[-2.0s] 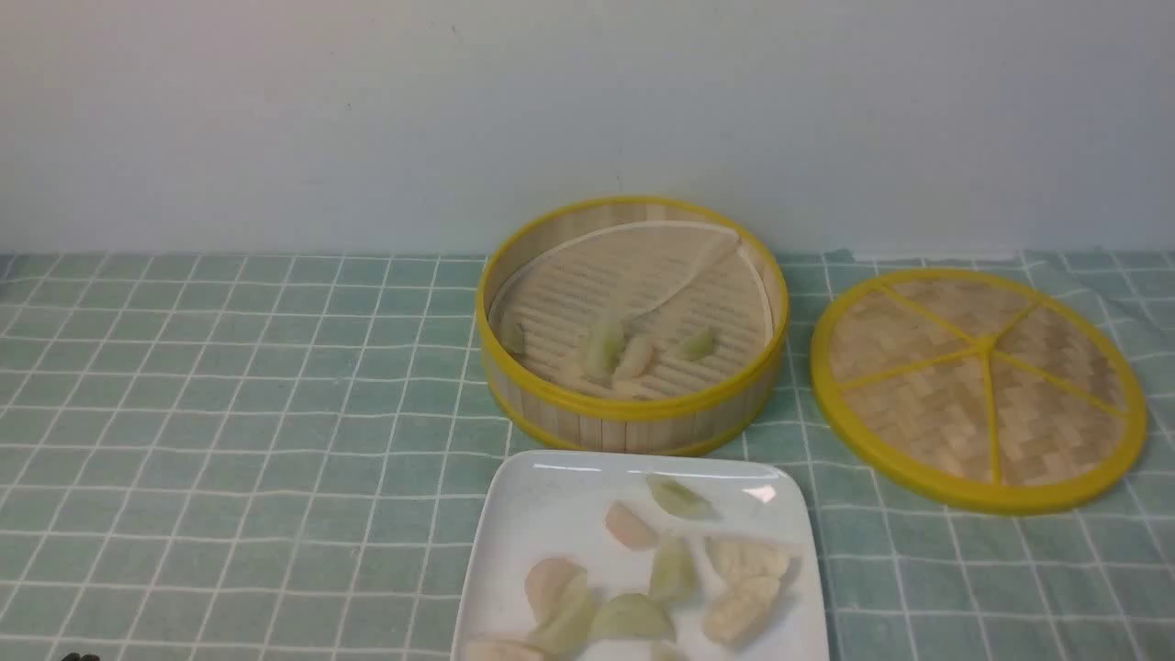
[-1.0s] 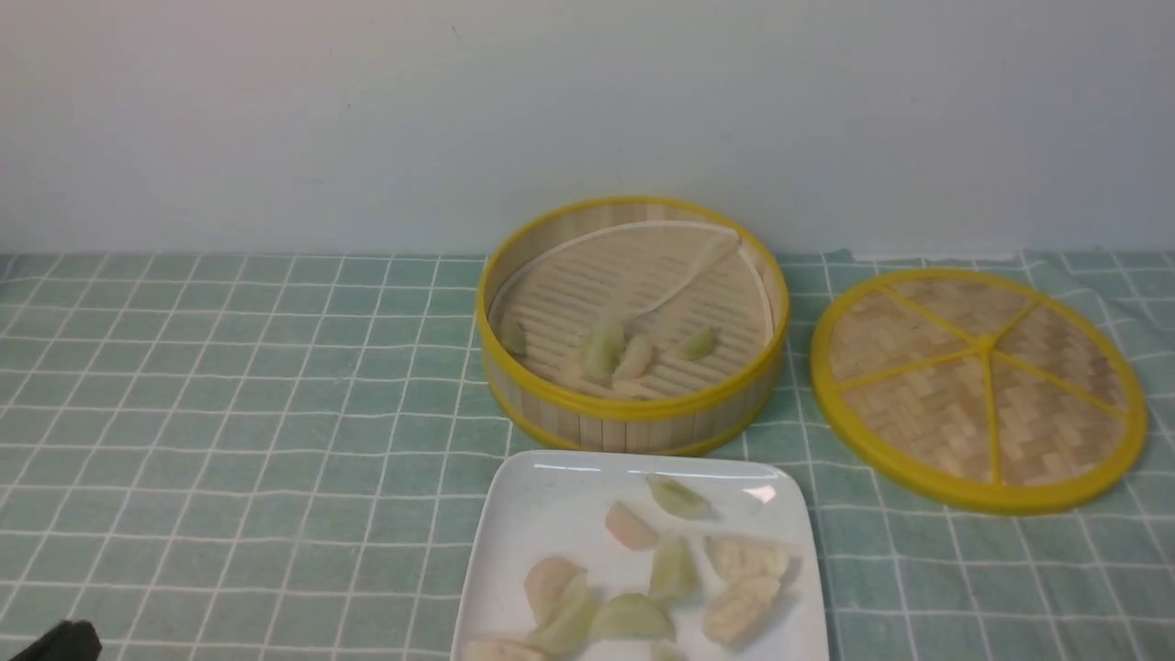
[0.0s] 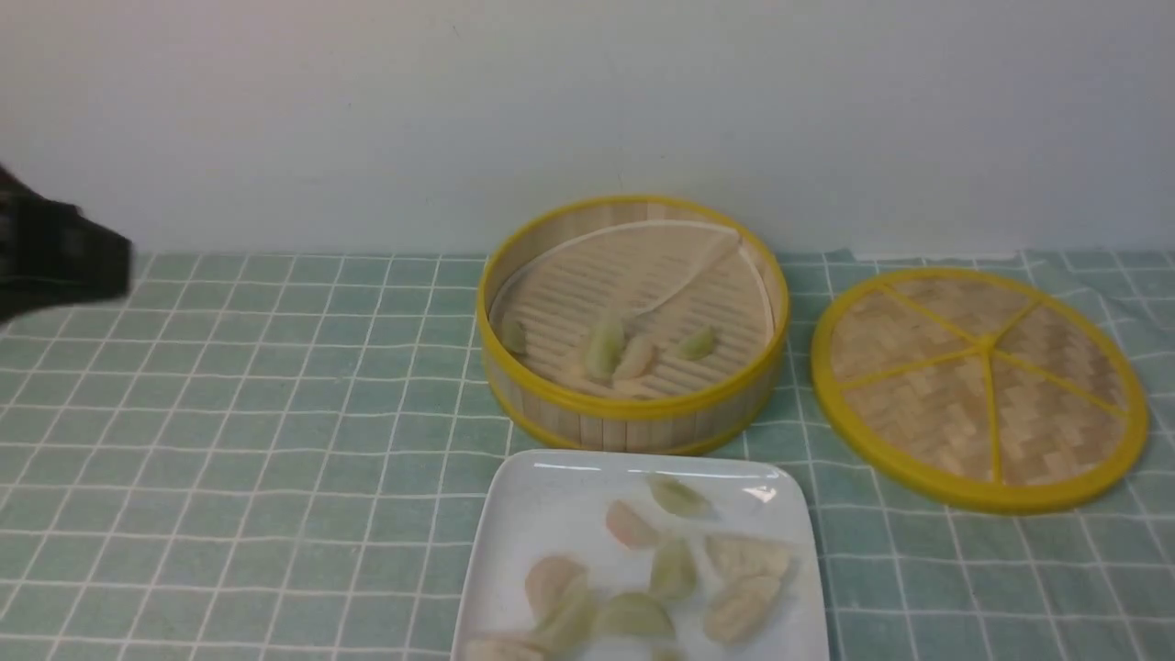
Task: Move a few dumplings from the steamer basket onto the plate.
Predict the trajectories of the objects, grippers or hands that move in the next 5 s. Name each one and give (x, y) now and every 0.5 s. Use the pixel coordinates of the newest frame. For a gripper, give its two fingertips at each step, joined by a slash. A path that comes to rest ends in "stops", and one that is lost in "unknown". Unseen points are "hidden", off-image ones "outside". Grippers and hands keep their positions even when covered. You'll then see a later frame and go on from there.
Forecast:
pale green dumpling: (604, 349) (604, 349) (604, 349) hidden (562, 272) (601, 487) (618, 573) stops
robot's left gripper: (126, 243)/(126, 243) (440, 311)/(440, 311) (580, 265)/(618, 285) (592, 335)/(622, 350) (573, 244)/(600, 258) (582, 501)/(610, 519) (590, 528)/(635, 558) (512, 337)/(516, 339) (284, 384)/(284, 384) (59, 424)/(59, 424) outside
robot's right gripper: outside outside outside outside outside outside outside (1152, 325)/(1152, 325) (860, 256)/(863, 255) (668, 335)/(709, 305) (685, 363)/(718, 342)

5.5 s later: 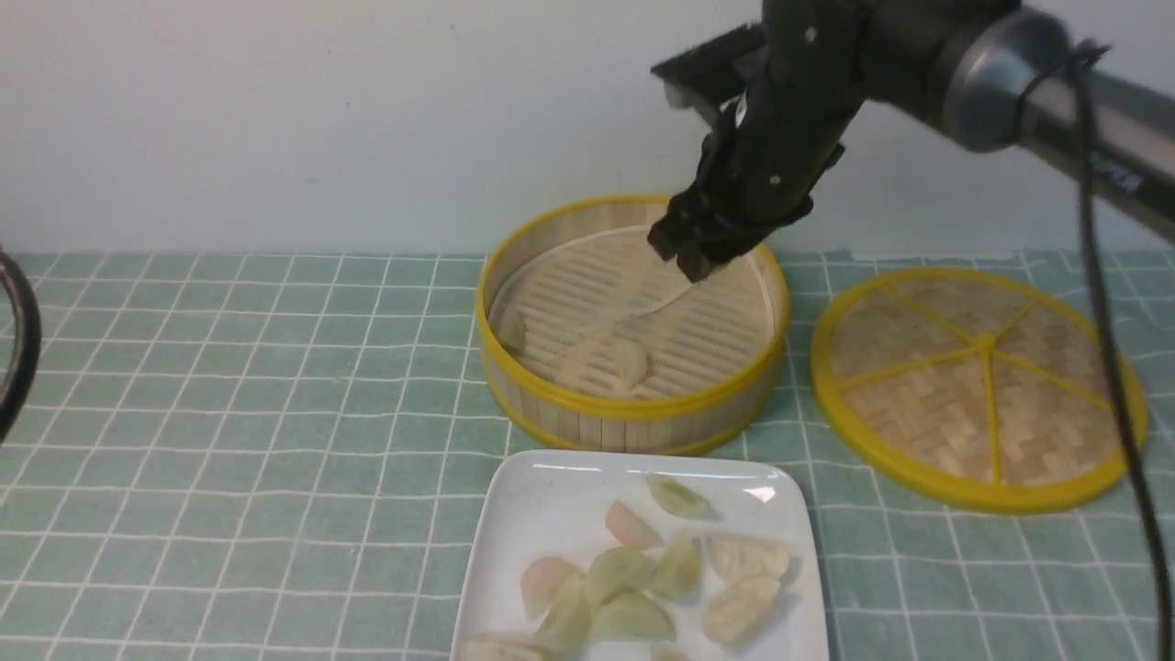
robot's left gripper: outside outside outside outside (60, 285)/(60, 285) outside outside outside (93, 631)/(93, 631) (108, 656)/(108, 656) (108, 657)/(108, 657)
robot's right gripper: (700, 275)/(738, 253) (720, 522)/(761, 494) (675, 574)/(729, 536) (847, 319)/(851, 317) outside outside stops

